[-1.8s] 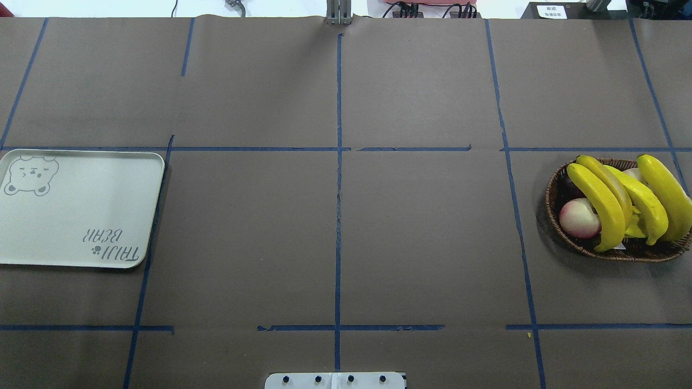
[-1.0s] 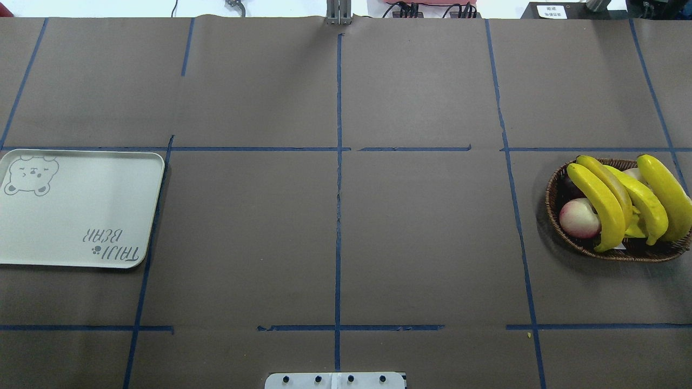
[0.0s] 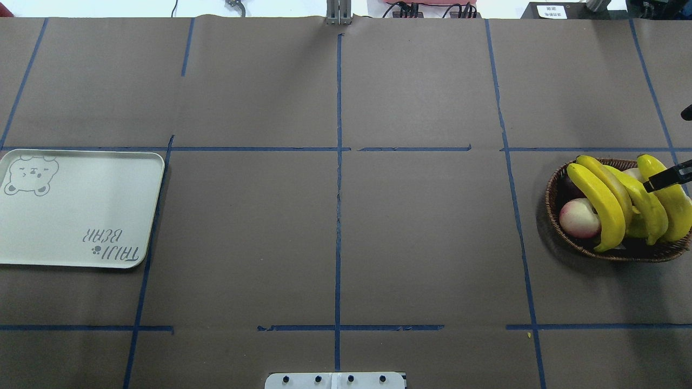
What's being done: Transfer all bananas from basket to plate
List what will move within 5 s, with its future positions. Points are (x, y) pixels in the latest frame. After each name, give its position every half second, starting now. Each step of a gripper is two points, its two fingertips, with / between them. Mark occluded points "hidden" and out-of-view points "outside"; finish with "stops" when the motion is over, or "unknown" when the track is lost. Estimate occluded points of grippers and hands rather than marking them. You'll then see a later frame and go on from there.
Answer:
large yellow banana: (668, 196) (668, 196) (668, 196) (668, 196) (673, 193) (678, 191) (684, 180) (676, 119) (605, 122) (543, 125) (464, 129)
robot's left gripper: outside outside outside outside outside outside outside outside outside outside outside/(9, 86)
robot's right gripper: (649, 187)/(685, 176) (656, 187)/(690, 174) (662, 189)/outside (659, 192)/(691, 178) (655, 199)/(685, 185) (661, 198)/(678, 191) (688, 177)/outside (686, 130)/outside (587, 123)/(604, 111) (505, 128)/(521, 116) (418, 129)/(435, 124)

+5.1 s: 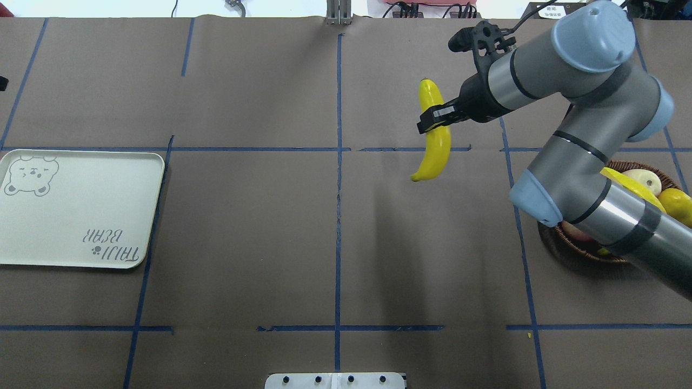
large yellow banana: (436, 131) (369, 141) (304, 151) (238, 161) (222, 163) (221, 163) (221, 163) (222, 165) (223, 166) (208, 165) (174, 161)
robot's left gripper: outside/(30, 87) (74, 82)/(106, 71) (141, 80)/(174, 67) (183, 102)/(217, 82) (214, 128)/(249, 107) (225, 138)/(254, 120) (226, 139)/(253, 122) (234, 138)/(250, 127) (236, 137)/(249, 128) (234, 138)/(247, 129) (201, 136)/(214, 126)
robot's right gripper: (402, 129)/(419, 126) (335, 139)/(354, 139) (263, 149)/(285, 149) (222, 155)/(246, 155) (209, 157)/(234, 157) (208, 156)/(233, 156) (209, 156)/(234, 156) (209, 156)/(235, 156) (210, 155)/(236, 156) (198, 150)/(251, 153) (232, 135)/(283, 141)

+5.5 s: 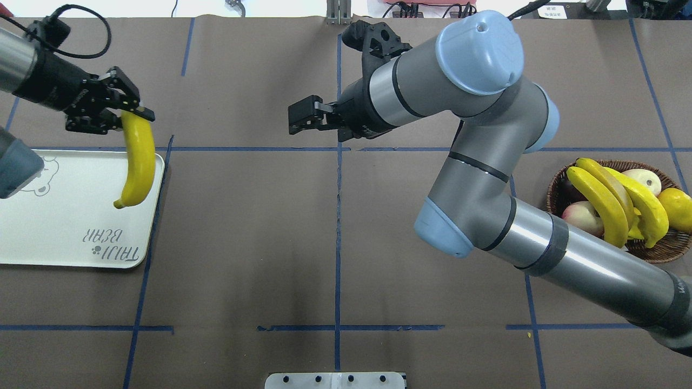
large yellow banana: (138, 157) (79, 166) (40, 190) (11, 198) (18, 196) stops
robot's left gripper: (108, 132)/(120, 120) (59, 154)/(71, 142) (17, 176)/(30, 166) (1, 177)/(15, 167) outside outside/(8, 103) outside/(24, 98) outside/(30, 102) stops
robot's right gripper: (318, 124)/(362, 131) (381, 115)/(424, 117) (408, 112)/(450, 111) (410, 112)/(451, 111) (415, 111)/(456, 109) (472, 123)/(511, 117) (569, 163)/(605, 144) (639, 199)/(673, 176) (649, 207)/(684, 186) (637, 217)/(670, 195) (637, 220)/(666, 201)

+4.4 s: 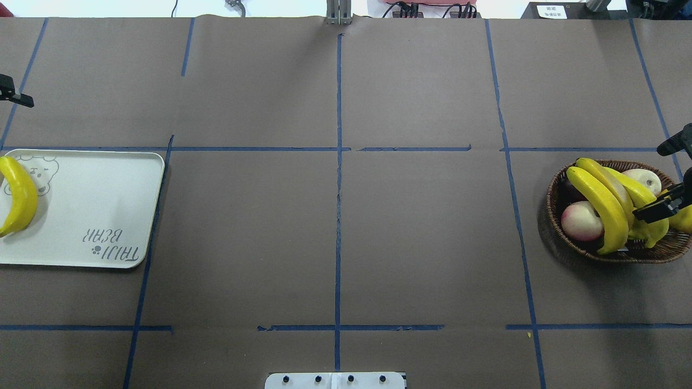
slim yellow banana: (643, 203) (643, 203) (643, 203) (645, 198) (649, 187) (653, 175) (662, 133) (563, 118) (460, 126) (367, 131) (315, 129)
robot's left gripper: outside/(31, 104) outside/(30, 104) outside/(31, 105) outside/(30, 104) outside/(31, 105) (2, 128)/(34, 107) (13, 133)/(45, 112) (32, 125)/(64, 106) (68, 112)/(100, 94) (127, 110)/(157, 83) (184, 115)/(215, 84)
robot's right gripper: (639, 214)/(672, 193) (636, 220)/(666, 200) (640, 222)/(666, 204) (642, 223)/(666, 207) (644, 220)/(661, 210) (659, 203)/(672, 196) (674, 162)/(688, 154) (564, 141)/(578, 137) (440, 149)/(454, 148) (361, 155)/(375, 157) (304, 150)/(320, 152)

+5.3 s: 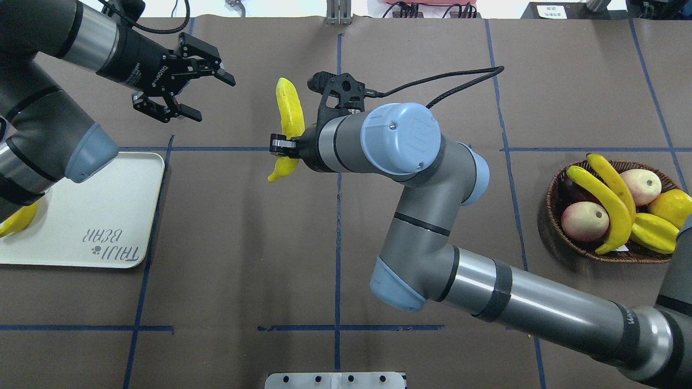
slim yellow banana: (289, 128) (272, 128) (255, 131) (253, 134) (251, 135) (229, 136) (197, 139) (104, 160) (49, 184) (33, 191) (35, 190)
robot's left gripper: (203, 117)/(234, 85) (237, 128)/(268, 96) (246, 133)/(274, 105) (257, 129)/(271, 115) (256, 128)/(268, 116) (243, 131)/(255, 120) (184, 134)/(195, 121) (101, 153)/(112, 141) (39, 178)/(51, 167) (25, 180)/(37, 170) (29, 172)/(41, 161)
robot's right gripper: (281, 150)/(297, 152) (251, 150)/(268, 152) (245, 150)/(262, 152) (244, 150)/(262, 153) (232, 147)/(277, 153) (282, 145)/(326, 153) (372, 136)/(410, 144) (441, 121)/(479, 125) (476, 118)/(515, 119) stops

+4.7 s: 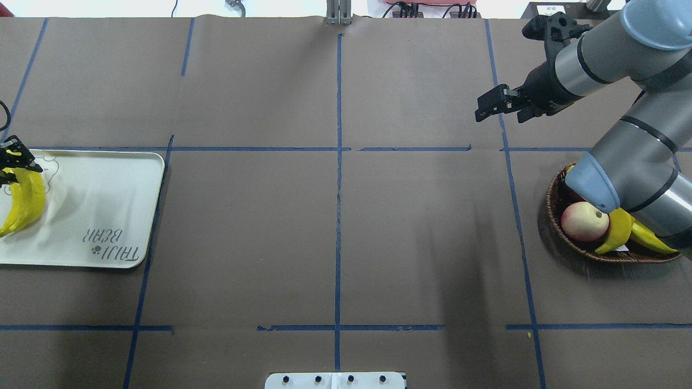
slim yellow banana: (31, 191) (37, 189) (43, 187) stops
robot's left gripper: (25, 178)/(37, 167) (27, 171)/(44, 157) (5, 162)/(37, 137) (24, 129)/(54, 102) (30, 127)/(61, 102) stops
robot's right gripper: (477, 118)/(516, 118) (477, 118)/(516, 119) (486, 118)/(524, 119) (542, 138)/(582, 133) (596, 177)/(635, 166) (601, 195)/(634, 187) (606, 200)/(637, 192) (612, 204)/(641, 197) (612, 217)/(640, 208) (618, 222)/(646, 212) (614, 223)/(642, 213)

